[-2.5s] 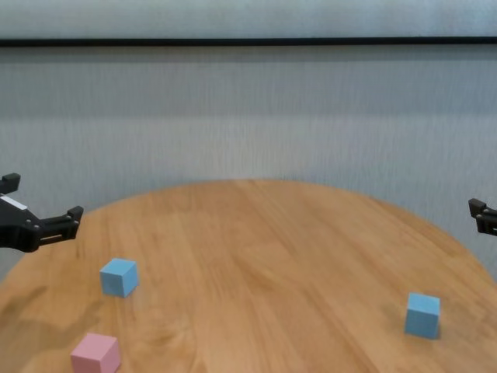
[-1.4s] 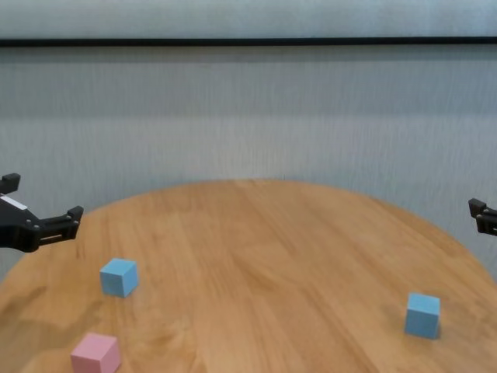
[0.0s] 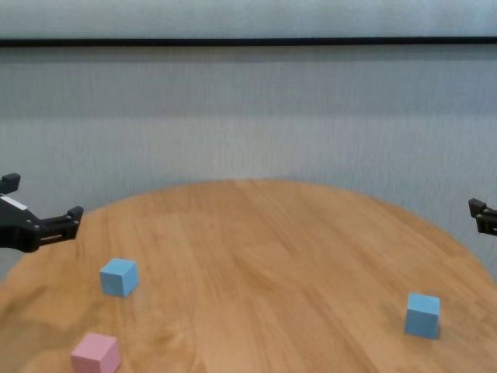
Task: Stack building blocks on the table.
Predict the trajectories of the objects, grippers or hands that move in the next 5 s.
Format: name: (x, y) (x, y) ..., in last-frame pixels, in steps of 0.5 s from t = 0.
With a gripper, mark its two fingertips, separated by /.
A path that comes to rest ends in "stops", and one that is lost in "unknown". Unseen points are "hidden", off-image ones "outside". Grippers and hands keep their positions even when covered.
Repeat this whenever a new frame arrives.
robot's left gripper: (24, 186)/(80, 215) (45, 232)/(94, 255) (53, 278)/(96, 307) (61, 302)/(102, 334) (68, 312)/(111, 343) (69, 322)/(115, 350) (71, 323)/(118, 351) (70, 324)/(118, 351) (67, 327)/(117, 352) (67, 327)/(116, 351) (73, 331)/(110, 348)

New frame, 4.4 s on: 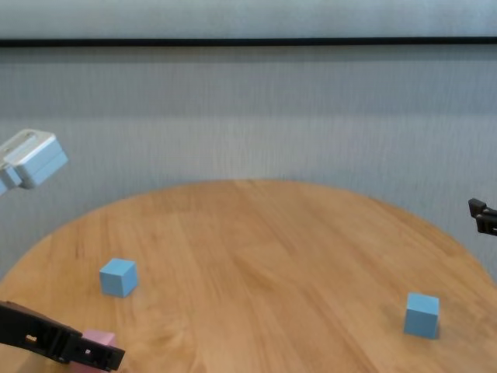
pink cube: (93, 353) (92, 351) (111, 335) (144, 312) (178, 302) (212, 314) (246, 325) (255, 333) stops
robot's left gripper: (66, 327)/(117, 351) (72, 330)/(112, 349) (80, 329)/(105, 342) (115, 305)/(133, 316) (188, 272)/(205, 286) (228, 285)/(244, 301) (246, 307)/(262, 324) (249, 307)/(268, 327) (239, 296)/(270, 329) (185, 240)/(226, 270) (83, 167)/(134, 186)

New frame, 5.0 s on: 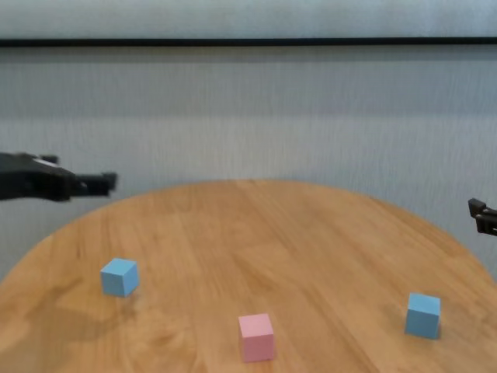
blue cube: (422, 315) (422, 315) (422, 315) (422, 315) (422, 315) (422, 315) (422, 315) (422, 315) (422, 315) (419, 313) (396, 276)
robot's left gripper: (83, 167)/(134, 186) (61, 156)/(115, 173) (66, 160)/(119, 178) (69, 162)/(121, 179) stops
robot's right gripper: (468, 203)/outside (456, 219)/outside (433, 264)/(482, 237) (417, 296)/(460, 265) (405, 310)/(445, 277) (399, 321)/(438, 289) (397, 324)/(436, 293) (398, 322)/(435, 293) (402, 318)/(429, 296) (408, 311)/(425, 298) (392, 276)/(407, 264)

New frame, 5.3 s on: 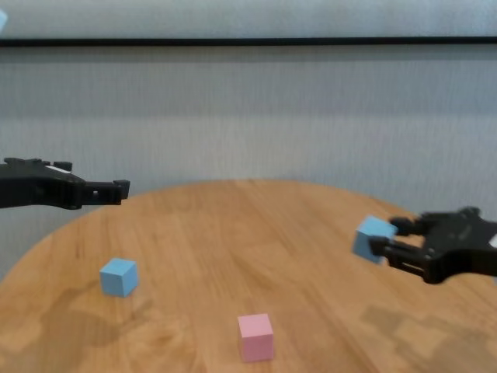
blue cube: (374, 239) (315, 248) (283, 288) (270, 304) (265, 307) (261, 309) (258, 310) (259, 312) stops
robot's right gripper: (363, 249)/(378, 236) (309, 257)/(323, 240) (277, 291)/(290, 273) (262, 304)/(276, 287) (258, 309)/(272, 292) (254, 310)/(268, 294) (251, 310)/(265, 293) (250, 311)/(264, 293) (245, 316)/(268, 287) (254, 268)/(290, 233) (341, 177)/(388, 154)

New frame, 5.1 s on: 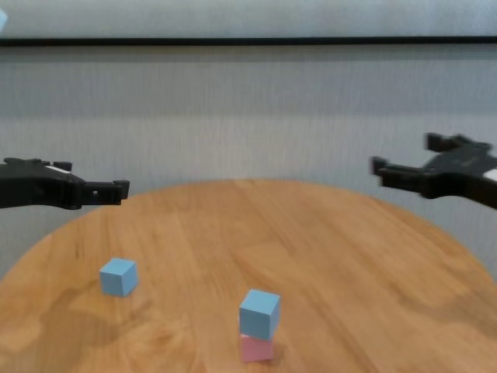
robot's left gripper: (70, 163)/(123, 180) (71, 174)/(122, 192) (65, 201)/(115, 216) (77, 222)/(125, 235) (95, 237)/(141, 252) (98, 244)/(142, 261) (102, 249)/(146, 267) (104, 253)/(148, 270) (103, 253)/(147, 270) (104, 253)/(146, 270) (110, 256)/(142, 268)
robot's right gripper: (359, 169)/(407, 148) (389, 163)/(439, 144) (381, 163)/(431, 144) (378, 163)/(427, 144) stops

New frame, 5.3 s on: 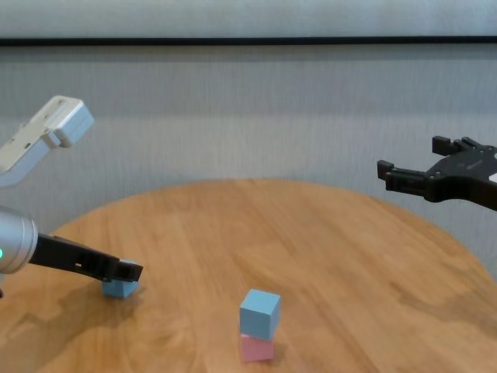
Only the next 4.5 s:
blue cube: (120, 278) (119, 276) (118, 258) (133, 235) (160, 227) (204, 253) (248, 278) (262, 282) (268, 281) (274, 279)
robot's left gripper: (114, 257)/(138, 266) (117, 253)/(134, 260) (117, 232)/(135, 240) (135, 207)/(152, 216) (171, 199)/(188, 209) (225, 217)/(241, 230) (262, 247)/(277, 263) (273, 249)/(287, 266) (278, 244)/(292, 261) (282, 252)/(296, 267)

